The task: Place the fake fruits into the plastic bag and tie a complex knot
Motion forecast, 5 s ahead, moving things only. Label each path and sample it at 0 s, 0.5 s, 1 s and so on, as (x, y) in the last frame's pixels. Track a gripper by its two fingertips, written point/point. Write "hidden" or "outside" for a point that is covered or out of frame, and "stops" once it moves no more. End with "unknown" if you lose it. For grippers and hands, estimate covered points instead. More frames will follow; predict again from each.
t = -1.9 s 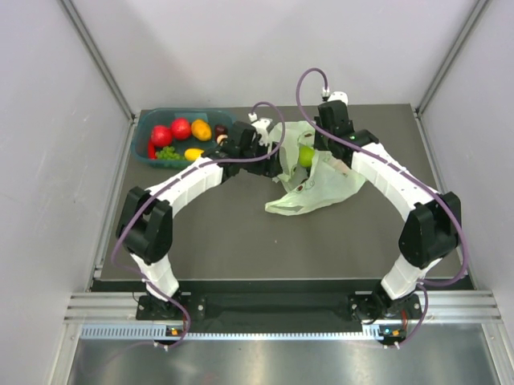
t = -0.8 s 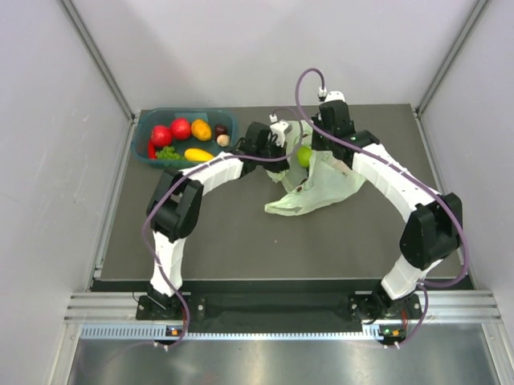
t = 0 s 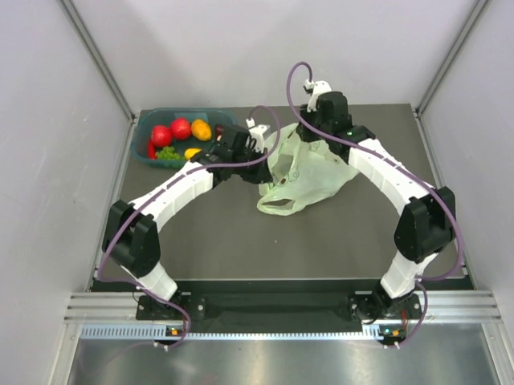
light green plastic bag: (306, 169) (310, 170) (313, 169) (315, 168) (314, 167) (299, 160) (288, 164) (285, 177) (283, 180) stops
green apple: hidden hidden hidden hidden hidden (289, 176) (283, 192) (274, 201) stops
pink peach: hidden hidden hidden hidden hidden (310, 169) (300, 188) (292, 196) stops
dark red fruit: hidden hidden hidden (304, 189) (304, 189) (297, 190) (284, 202) (280, 213) stops
robot's left gripper: (272, 180)/(272, 180) (270, 178)/(270, 178) (266, 175)/(266, 175) (264, 174)/(264, 174) (264, 174)/(264, 174) (264, 154)/(264, 154) (256, 111)/(256, 111) (253, 148)/(253, 148) (252, 142)/(252, 142) stops
robot's right gripper: (298, 129)/(300, 129) (297, 139)/(318, 136) (283, 204)/(310, 206) (278, 227)/(303, 241) (294, 220)/(296, 221) (318, 173)/(318, 173) (351, 120)/(351, 120) (322, 161)/(327, 162) (303, 158)/(323, 156) (283, 171)/(306, 168) (295, 173)/(316, 173)

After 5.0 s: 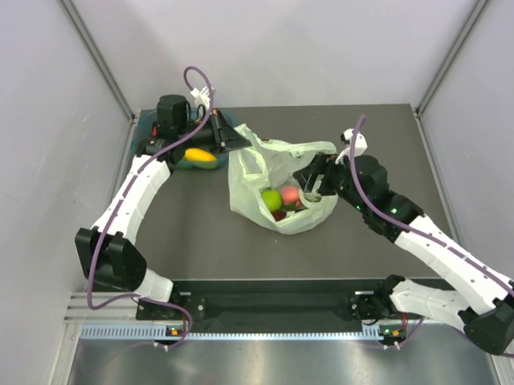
light green plastic bag: (281, 182) (280, 182) (280, 181) (280, 181) (272, 176) (274, 176) (275, 177) (276, 178) (281, 156) (278, 135) (281, 165)
green apple: (271, 201) (271, 201) (271, 201) (271, 201) (265, 195) (264, 194) (264, 194) (265, 194) (268, 173) (261, 154) (267, 180)
pink peach: (290, 196) (290, 196) (290, 196) (290, 196) (283, 190) (283, 190) (284, 190) (285, 190) hidden (285, 154) (292, 184)
dark red fruit: (279, 213) (279, 213) (279, 213) (278, 214) hidden hidden hidden hidden hidden (267, 166) (275, 193)
robot's left gripper: (250, 143)/(250, 143) (250, 143)/(250, 143) (250, 143)/(250, 143) (250, 143)/(250, 143) (245, 146)/(254, 141) (225, 151)/(244, 150) (238, 156)/(260, 159) (257, 149)/(268, 150) (253, 119)/(254, 119) (229, 103)/(230, 103) (237, 131)/(238, 131)
robot's right gripper: (295, 173)/(316, 173) (281, 180)/(301, 176) (274, 174)/(295, 172) (291, 158)/(297, 159) (298, 133)/(298, 133) (299, 136)/(299, 136) (302, 138)/(302, 138) (306, 139)/(306, 139) (320, 121)/(320, 121) (330, 98)/(330, 98) (316, 131)/(318, 131)

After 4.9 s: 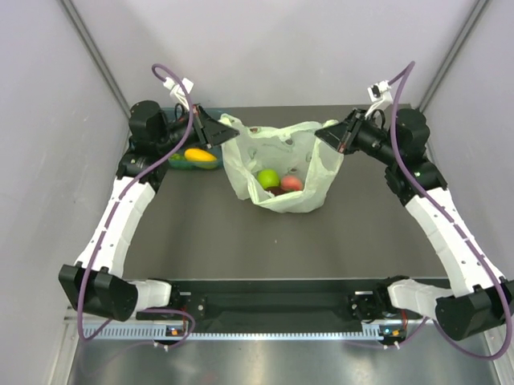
light green plastic bag: (281, 165) (282, 166) (282, 166) (281, 166) (278, 168) (273, 169) stops
dark red fruit: (275, 193) (275, 193) (275, 194) (273, 195) (271, 196) (267, 198) stops
robot's left gripper: (237, 131)/(238, 131) (237, 133)/(237, 133) (236, 133)/(236, 133) (236, 137)/(236, 137) (235, 142)/(235, 142) (225, 146)/(233, 146) (204, 143)/(221, 143) (211, 145)/(227, 141) (244, 147)/(262, 154) (247, 151)/(266, 164) (258, 163)/(258, 163)
robot's right gripper: (317, 131)/(318, 131) (309, 151)/(324, 143) (320, 158)/(336, 146) (331, 148)/(333, 146) (311, 139)/(312, 138) (287, 142)/(288, 141) (278, 145)/(280, 143) (266, 147)/(268, 143) (267, 144)/(269, 141) stops

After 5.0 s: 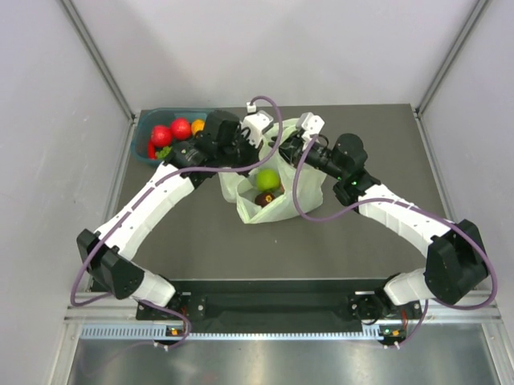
light green plastic bag: (271, 171) (273, 170) (274, 171) (272, 171) (269, 172) (267, 174) (264, 176) (265, 178) stops
green apple: (267, 180) (267, 180) (266, 180) (264, 181) (262, 183) (262, 185) (262, 188) stops
pink peach: (286, 185) hidden hidden hidden hidden hidden (273, 185) stops
robot's left gripper: (258, 164)/(258, 164) (246, 158)/(246, 158) (253, 162)/(253, 162) (256, 162)/(256, 162) (256, 161)/(256, 161) (258, 163)/(258, 163) (258, 168)/(258, 168) (255, 165)/(257, 170) (244, 155)/(249, 161) (254, 158)/(258, 162) (263, 161)/(271, 172)
robot's right gripper: (269, 141)/(271, 138) (266, 143)/(270, 137) (257, 149)/(262, 138) (254, 141)/(262, 124) (249, 143)/(257, 124) (242, 150)/(250, 129) (243, 136)/(246, 128) (249, 132)/(249, 132) (262, 135)/(262, 135) (261, 141)/(261, 141) (261, 143)/(261, 143)

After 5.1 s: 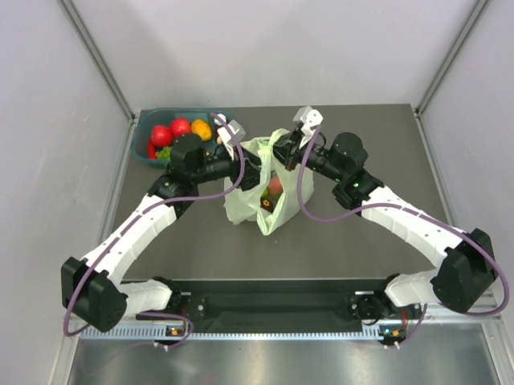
robot's left gripper: (264, 162)/(272, 174) (274, 153)/(282, 166) (283, 155)/(283, 155) (270, 153)/(270, 153) (235, 148)/(235, 148) (226, 155)/(226, 155) (232, 150)/(232, 150) (234, 149)/(234, 149) (233, 149)/(233, 149) (226, 150)/(226, 150) (222, 162)/(222, 162)
robot's right gripper: (261, 142)/(261, 142) (262, 142)/(262, 142) (266, 139)/(266, 139) (282, 142)/(282, 142) (309, 143)/(309, 143) (311, 155)/(311, 155) (297, 168)/(305, 161) (293, 160)/(304, 151) (302, 150)/(302, 150) (320, 172)/(320, 172) (329, 178)/(329, 178)

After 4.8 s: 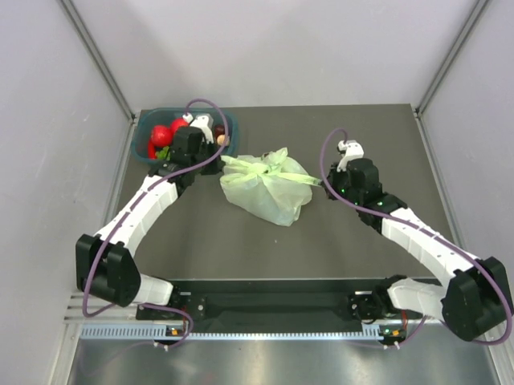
light green plastic bag: (267, 186) (264, 185) (263, 185) (263, 184) (263, 184) (266, 183) (257, 185) (256, 186) (256, 187) (257, 186) (259, 190)
robot's left gripper: (221, 163)/(221, 163) (218, 157)/(218, 157) (217, 153)/(217, 153) (217, 151)/(217, 151) (221, 144)/(221, 144) (227, 137)/(227, 137) (201, 159)/(201, 159) (213, 157)/(213, 157) (214, 154)/(214, 154) (213, 150)/(213, 150) (218, 162)/(218, 162)
robot's right gripper: (325, 182)/(325, 182) (323, 181)/(340, 177) (304, 177)/(322, 164) (292, 182)/(301, 174) (295, 179)/(295, 179) (297, 173)/(297, 173) (338, 211)/(338, 211) (291, 186)/(309, 173) (273, 192)/(288, 176) (279, 184)/(279, 184) (295, 195)/(295, 195)

